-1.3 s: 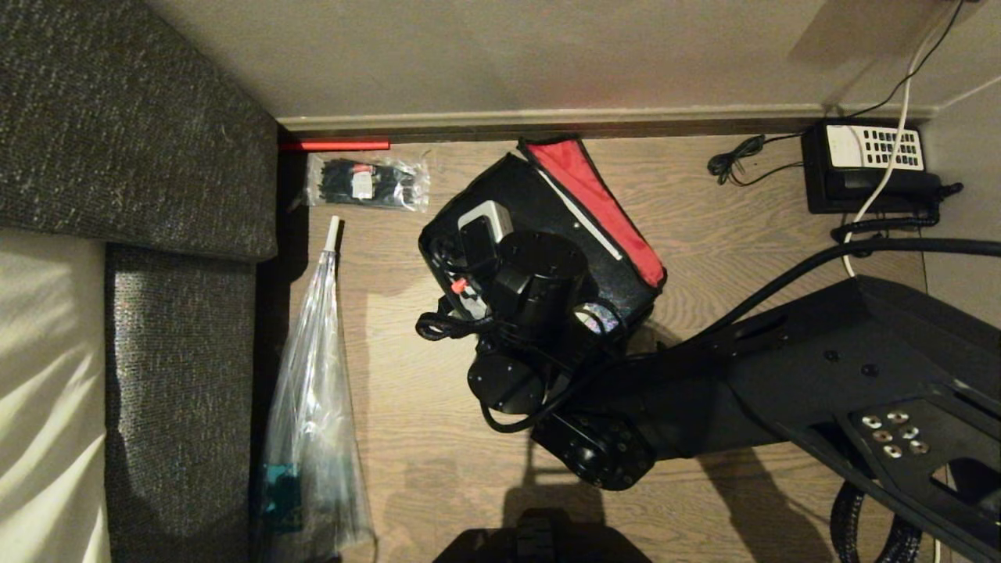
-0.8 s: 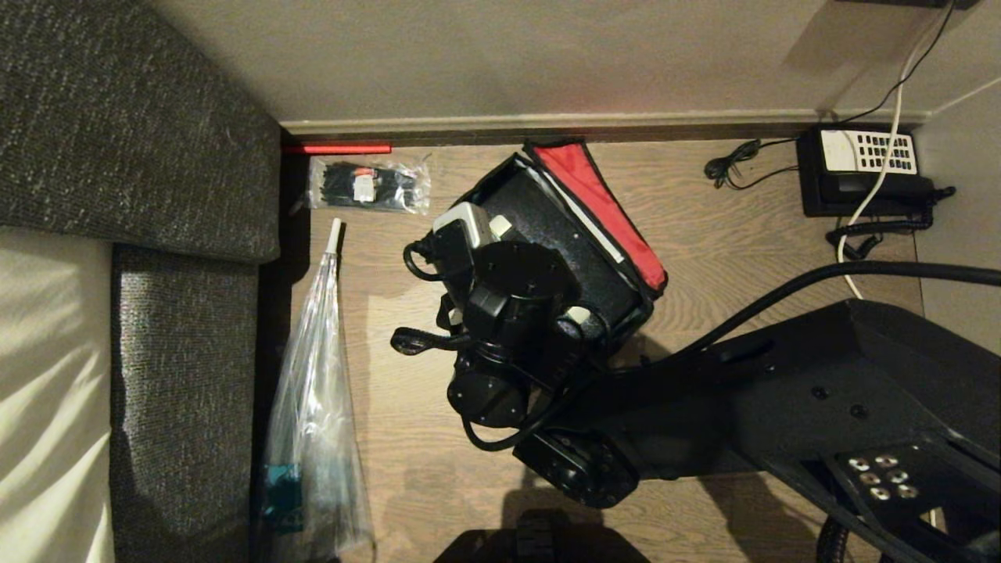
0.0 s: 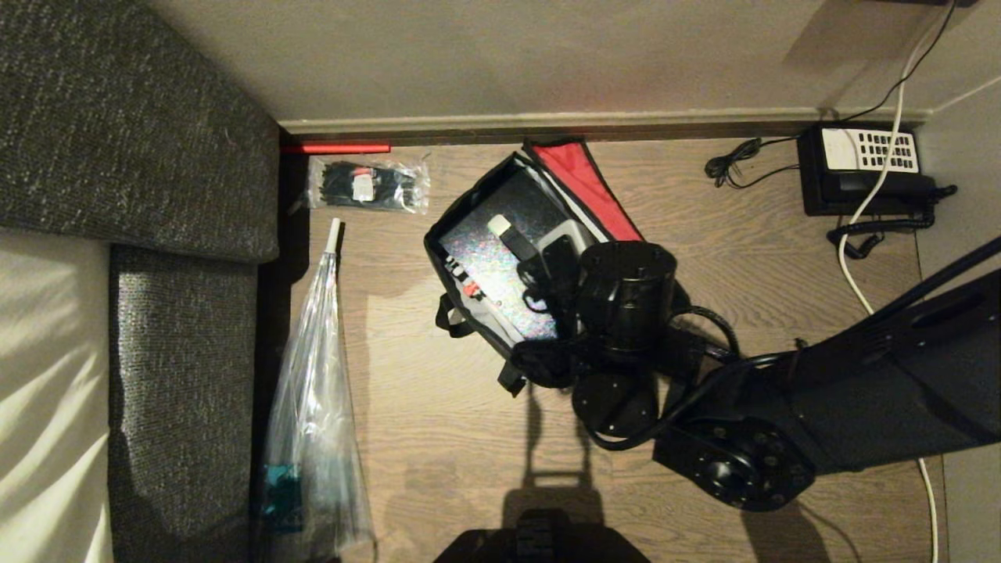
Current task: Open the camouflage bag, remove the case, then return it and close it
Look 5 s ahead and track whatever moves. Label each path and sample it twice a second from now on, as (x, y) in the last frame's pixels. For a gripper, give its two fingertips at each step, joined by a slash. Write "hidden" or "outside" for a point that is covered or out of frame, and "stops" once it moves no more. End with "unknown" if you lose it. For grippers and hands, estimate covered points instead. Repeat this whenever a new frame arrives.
robot's right gripper: (609, 275)/(652, 252) (765, 269)/(828, 245) (830, 277)/(833, 276) (768, 314)/(769, 313) (708, 273)/(708, 273) (701, 249)/(701, 250) (674, 265)/(686, 296) (657, 252)/(670, 300) (653, 243)/(662, 287) (655, 254)/(656, 256) (659, 247)/(660, 249)

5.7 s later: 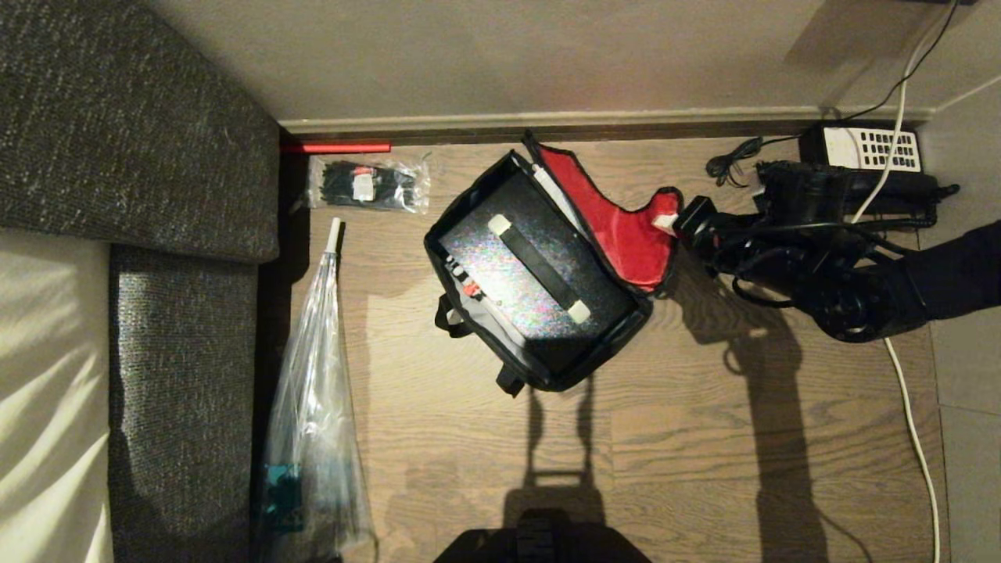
camouflage bag: (547, 261) (547, 258) (538, 263) (529, 270) (530, 301) (539, 318) stops
robot's right gripper: (658, 210)/(659, 211) (645, 215)/(646, 216) (600, 260)/(602, 261) (577, 314)/(578, 314) (585, 395)/(586, 394) (572, 413)/(591, 404) (537, 414)/(573, 403) (546, 356)/(586, 362) (615, 252)/(616, 253) (609, 253)/(610, 253) (568, 281)/(569, 281)

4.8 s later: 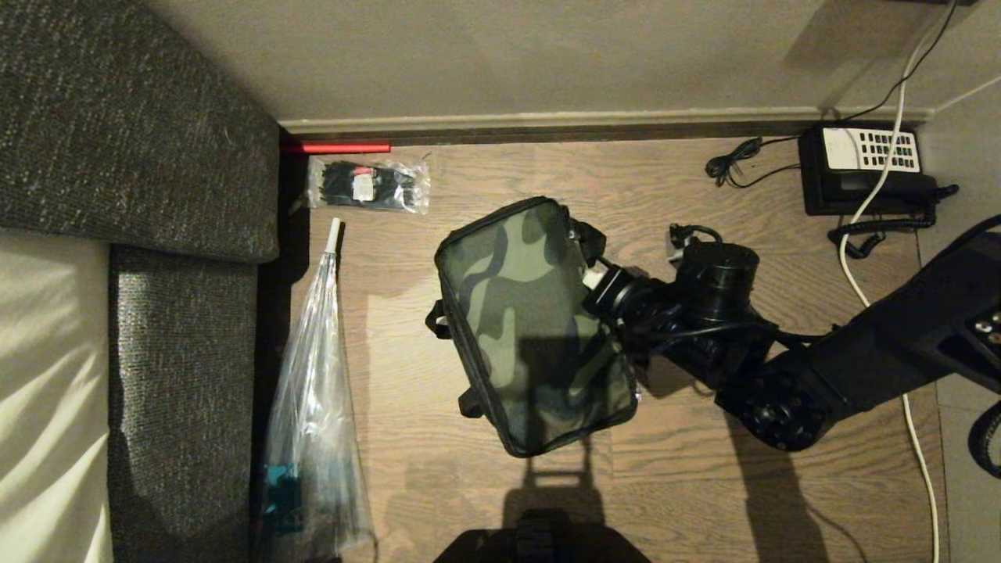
camouflage bag: (538, 325) (538, 325) (539, 325) (540, 325) (540, 325) (540, 325) (540, 325) (540, 326) (539, 338) (536, 355) (536, 373)
robot's right gripper: (583, 268)/(584, 268) (562, 290)/(563, 290) (599, 258)/(600, 259) (858, 292)/(859, 293) outside outside stops

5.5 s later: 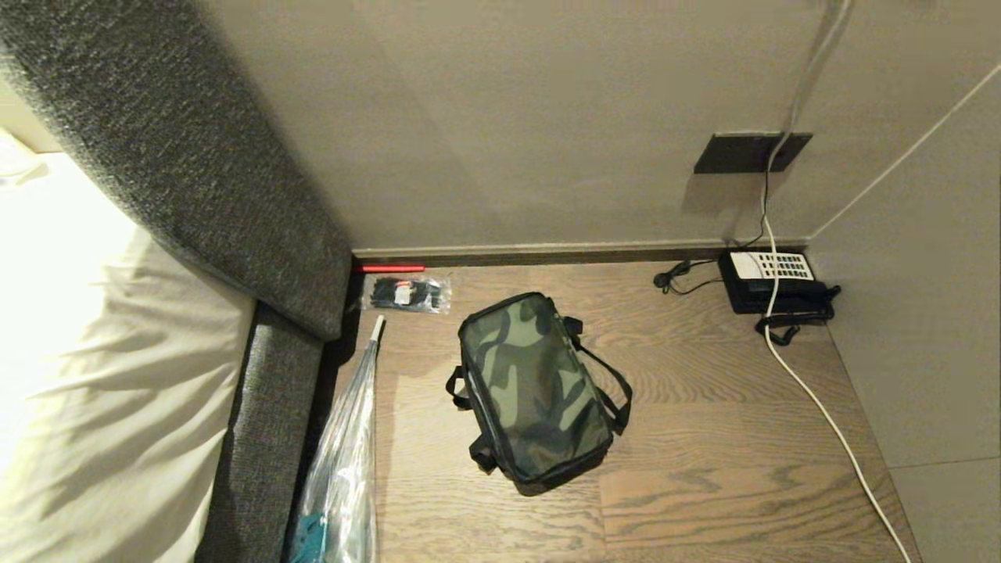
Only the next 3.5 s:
camouflage bag: (535, 391) (534, 410) (534, 430) (533, 450) (535, 470) (535, 486) stops

